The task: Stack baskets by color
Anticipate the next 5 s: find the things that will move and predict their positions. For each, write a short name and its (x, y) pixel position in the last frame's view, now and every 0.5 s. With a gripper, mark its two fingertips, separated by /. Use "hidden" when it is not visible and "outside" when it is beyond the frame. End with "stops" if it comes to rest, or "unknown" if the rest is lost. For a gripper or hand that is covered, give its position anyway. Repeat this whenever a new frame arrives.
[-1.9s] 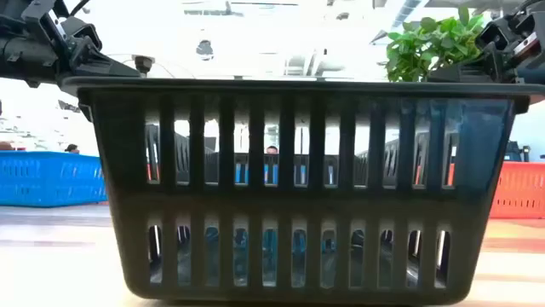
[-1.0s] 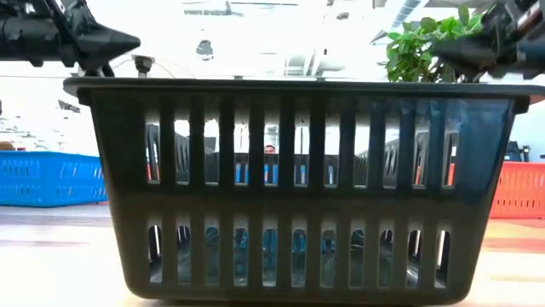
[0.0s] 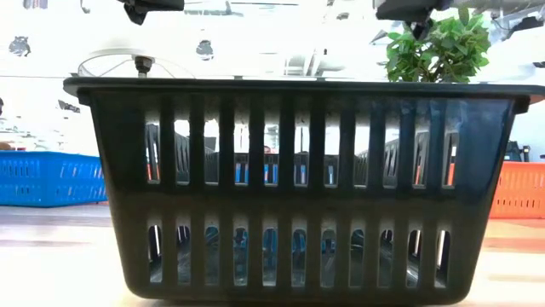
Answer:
orange slotted basket: (487, 190) (487, 190) (487, 190) (487, 190) (477, 173) (436, 150) (348, 119) (291, 111) (282, 130) (278, 136) (277, 146)
robot's left gripper: (186, 10)/(185, 7) (183, 47)/(187, 37) (182, 49)/(187, 36) (182, 49)/(188, 36) (179, 52)/(185, 40) (174, 58)/(179, 45) (171, 60)/(178, 44) (155, 75)/(167, 61) (157, 73)/(171, 59) stops
robot's right gripper: (373, 26)/(373, 31) (429, 102)/(439, 109) (470, 164)/(500, 166) (479, 192)/(510, 196) (492, 194)/(494, 194) (405, 111)/(406, 112) (335, 80)/(335, 80) (297, 108)/(297, 108) (277, 123)/(277, 123) (275, 128)/(275, 128) (278, 130)/(277, 130)

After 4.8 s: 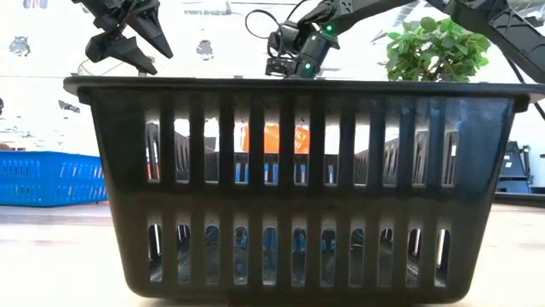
orange slotted basket: (278, 136) (277, 161) (277, 166) (277, 166) (277, 166) (276, 166) (273, 166) (274, 164) (277, 170) hidden hidden
robot's left gripper: (157, 73)/(171, 59) (157, 73)/(171, 59) (157, 73)/(171, 59) (158, 73)/(170, 59) (158, 73)/(169, 60) (158, 73)/(169, 60) (158, 73)/(168, 60) (158, 73)/(168, 60) (158, 73)/(168, 60) (158, 73)/(168, 60) (186, 86)/(191, 77)
robot's right gripper: (276, 129)/(276, 129) (278, 130)/(278, 130) (291, 130)/(293, 134) (301, 149)/(307, 151) (303, 152)/(314, 154) (297, 158)/(312, 162) (300, 165)/(306, 166) (304, 160)/(304, 160) (310, 161)/(312, 161) (304, 158)/(317, 162) (282, 123)/(290, 130)

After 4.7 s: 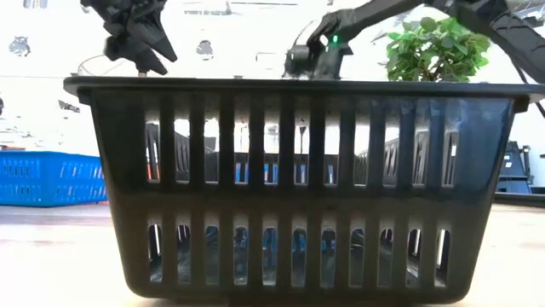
blue slotted basket: (53, 179) (53, 179) (53, 179) (53, 179) (53, 179) (53, 179) (53, 179) (53, 179) (54, 179) (54, 171) (105, 67)
robot's left gripper: (167, 73)/(176, 62) (189, 80)/(194, 70) (187, 73)/(187, 73) (183, 77)/(183, 76) (159, 87)/(158, 83) (80, 116)/(67, 109) (25, 113)/outside (21, 146)/outside (17, 187)/outside (16, 179)/(16, 179) (98, 59)/(98, 59)
robot's right gripper: (300, 141)/(315, 147) (270, 151)/(271, 152) (270, 179)/(270, 179) (278, 144)/(279, 144) (328, 88)/(328, 89) (350, 73)/(350, 74) (352, 73)/(352, 75) (351, 74)/(351, 75) (351, 74)/(351, 75) (357, 78)/(357, 79) (391, 56)/(391, 57)

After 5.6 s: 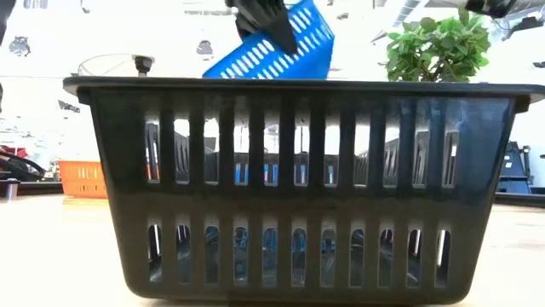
blue slotted basket: (271, 60) (272, 117) (265, 146) (266, 153) (262, 177) stops
robot's left gripper: (294, 51)/(294, 51) (295, 121)/(295, 121) (277, 148)/(277, 148) (282, 160)/(282, 160) (282, 161)/(282, 160) (303, 110)/(308, 98) (279, 43)/(281, 27) (199, 8)/outside (12, 81)/outside outside outside
robot's right gripper: (492, 16)/(491, 18) outside outside outside outside outside outside outside/(440, 1) (443, 45)/(442, 46) stops

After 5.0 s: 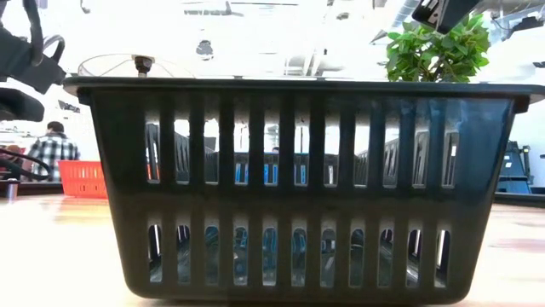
black slotted basket: (301, 188) (301, 188) (301, 188) (301, 188) (301, 188) (283, 187) (212, 186) (209, 186) (208, 186) (208, 186) (217, 185)
black slotted basket: hidden hidden hidden (234, 2) (259, 26) (255, 43) (211, 86) (205, 123) (206, 150) (207, 160) (216, 160)
robot's left gripper: outside outside outside outside (291, 76)/(291, 76) (280, 99)/(280, 99) (265, 124)/(265, 124) (262, 123)/(259, 116) (289, 96)/(286, 73) (300, 63)/(299, 62) (272, 128)/(272, 128)
robot's right gripper: (441, 46)/(440, 47) (441, 46)/(440, 48) (441, 47)/(440, 48) (455, 57)/(454, 58) (536, 7)/(534, 9) outside outside outside stops

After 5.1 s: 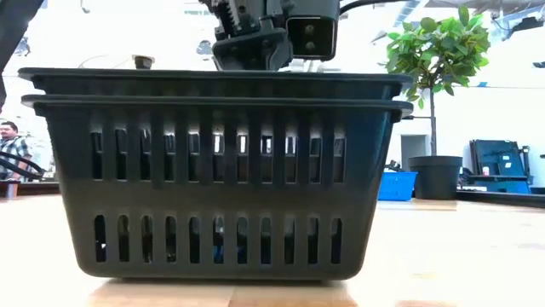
robot's left gripper: (270, 132)/(270, 132) (292, 127)/(292, 127) (295, 128)/(295, 128) (304, 118)/(304, 118) outside outside outside (237, 4)/outside (236, 6)/outside (214, 12)/(212, 2) (213, 16)/(211, 7)
robot's right gripper: outside outside outside outside outside (543, 11)/(519, 30) outside outside outside (493, 91)/(493, 94) (357, 22)/(358, 23)

